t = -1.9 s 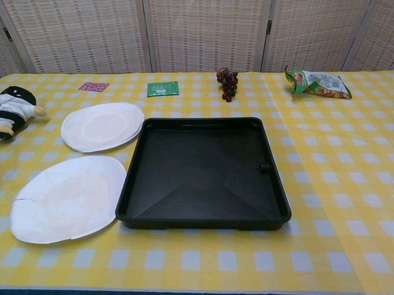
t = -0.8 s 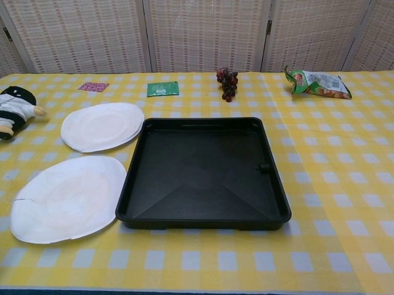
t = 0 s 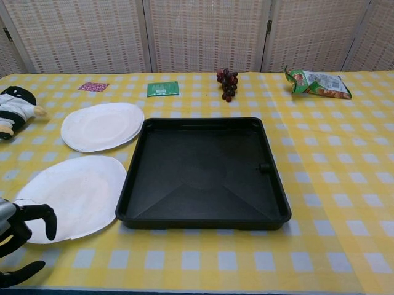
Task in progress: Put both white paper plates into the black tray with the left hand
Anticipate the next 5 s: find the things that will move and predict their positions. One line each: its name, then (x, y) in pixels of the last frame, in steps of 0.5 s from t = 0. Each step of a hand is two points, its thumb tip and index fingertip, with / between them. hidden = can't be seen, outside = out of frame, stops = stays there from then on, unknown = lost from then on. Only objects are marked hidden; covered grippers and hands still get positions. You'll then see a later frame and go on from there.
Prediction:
white paper plate with torn rim: (70, 199) (70, 199) (70, 199) (69, 191) (58, 160) (52, 105) (98, 121) (177, 149) (189, 155) (196, 155) (196, 161)
white paper plate: (103, 127) (103, 127) (103, 127) (103, 127) (101, 118) (106, 111) (110, 121) stops
left robot hand: (44, 263)/(51, 239) (50, 247)/(55, 227) (59, 241)/(61, 224) (52, 224)/(54, 214) (37, 184)/(39, 179) (30, 128)/(30, 125) (73, 143)/(74, 140) (139, 182)/(152, 167) (160, 180)/(173, 169) (177, 182)/(199, 160) (187, 197)/(218, 142)

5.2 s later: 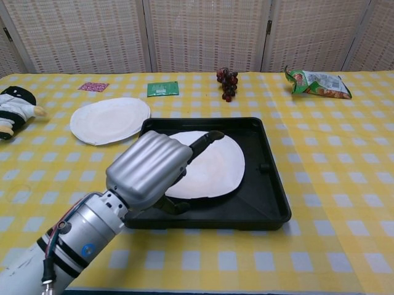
white paper plate: (110, 121) (110, 121) (110, 121) (110, 121) (110, 121) (110, 121) (110, 121) (110, 121) (110, 120) (112, 114) (112, 96)
left robot hand: (188, 205)/(223, 135) (135, 159)/(158, 112) (82, 139)/(91, 119) (75, 138)/(83, 123) (76, 146)/(84, 131) (81, 145)/(89, 131) (83, 145)/(89, 134) (88, 142)/(92, 137) (88, 138)/(87, 135) (91, 126)/(90, 123) (88, 104)/(86, 100)

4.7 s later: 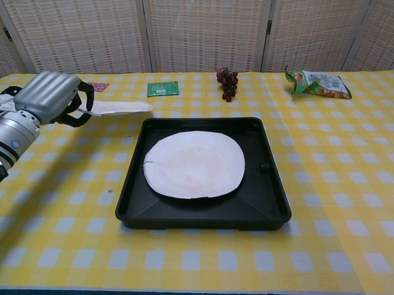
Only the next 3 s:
white paper plate: (111, 108) (113, 85) (148, 92) (187, 132) (199, 147) (199, 157) (199, 165)
left robot hand: (90, 114)/(89, 111) (86, 95)/(84, 91) (112, 107)/(111, 102) (149, 144)/(150, 139) (162, 162)/(164, 156) (164, 174)/(187, 135) (161, 187)/(197, 129)

